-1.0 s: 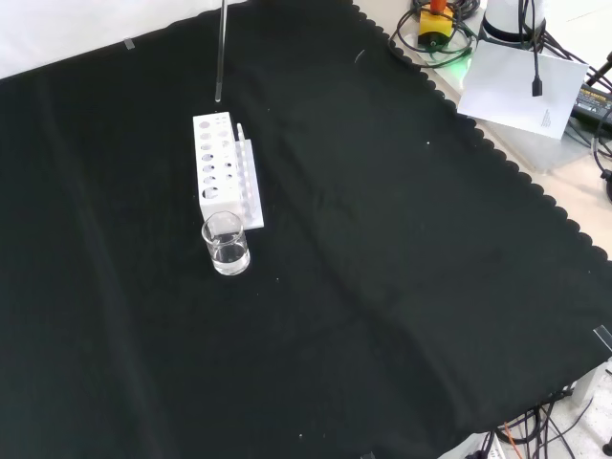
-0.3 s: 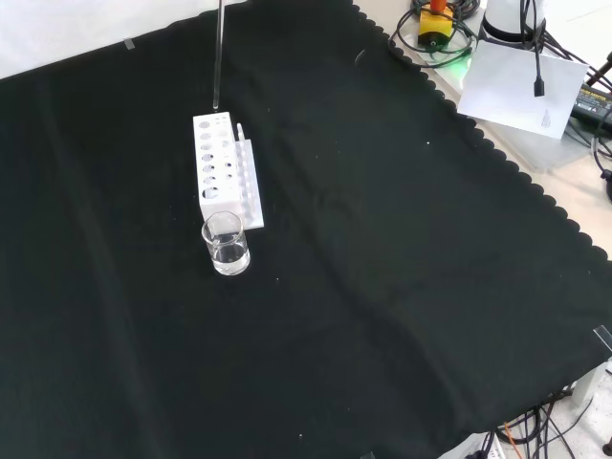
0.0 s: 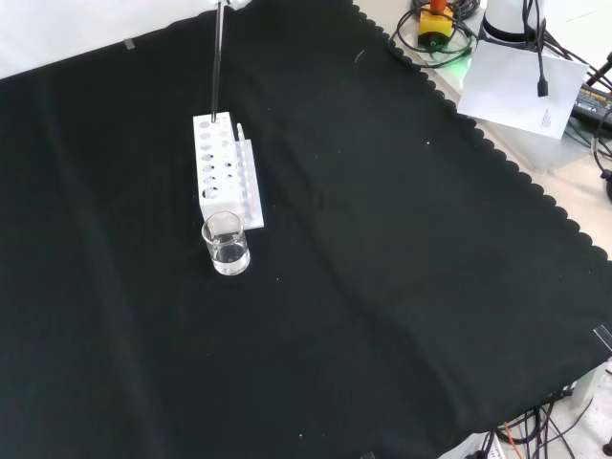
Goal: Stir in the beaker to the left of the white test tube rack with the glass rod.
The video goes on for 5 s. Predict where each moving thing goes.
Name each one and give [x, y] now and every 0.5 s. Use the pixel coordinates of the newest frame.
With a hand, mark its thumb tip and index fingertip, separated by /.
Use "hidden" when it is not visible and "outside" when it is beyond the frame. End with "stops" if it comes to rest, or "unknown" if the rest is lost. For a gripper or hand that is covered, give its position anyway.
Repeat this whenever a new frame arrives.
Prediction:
glass stirring rod: [219, 46] [210, 81] [224, 117] [205, 120] [222, 159] [226, 180] [222, 183] [217, 186] [215, 190] [220, 200] [216, 198]
robot hand: [228, 1]/[215, 0] [219, 33]/[204, 33] [233, 73]/[217, 74] [214, 77]/[197, 77] [230, 117]/[216, 122] [233, 137]/[219, 144] [228, 142]/[214, 149] [223, 147]/[208, 154] [220, 154]/[205, 160] [226, 166]/[211, 174] [222, 165]/[207, 173]

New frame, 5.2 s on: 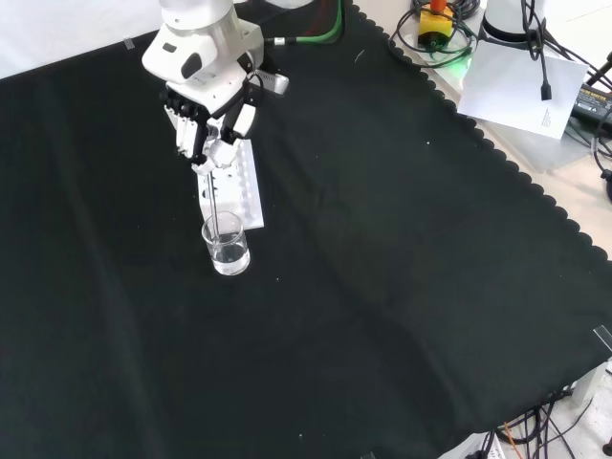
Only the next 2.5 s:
robot hand: [218, 161]/[203, 168] [230, 165]/[215, 174] [226, 163]/[210, 172] [217, 153]/[202, 161] [229, 154]/[213, 162] [227, 166]/[211, 174]

